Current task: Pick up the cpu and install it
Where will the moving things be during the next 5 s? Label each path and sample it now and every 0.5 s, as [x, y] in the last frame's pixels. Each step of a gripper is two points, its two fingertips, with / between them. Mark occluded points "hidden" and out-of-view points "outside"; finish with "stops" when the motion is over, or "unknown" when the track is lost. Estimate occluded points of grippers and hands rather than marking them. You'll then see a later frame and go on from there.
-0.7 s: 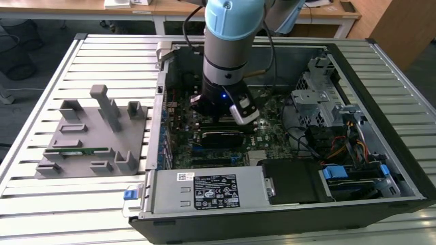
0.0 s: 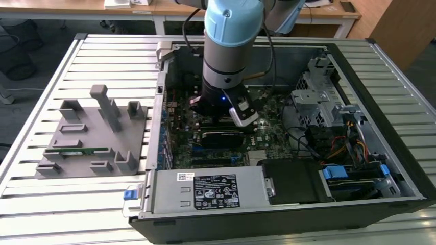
gripper: [214, 122]/[214, 122] [214, 122]/[214, 122] [213, 121]/[213, 121] [212, 120]/[212, 120] [212, 120]/[212, 120] [212, 120]/[212, 120] [212, 119]/[212, 119] [212, 118]/[212, 118] [212, 117]/[212, 117] [212, 113]/[212, 113] [213, 109]/[212, 109]

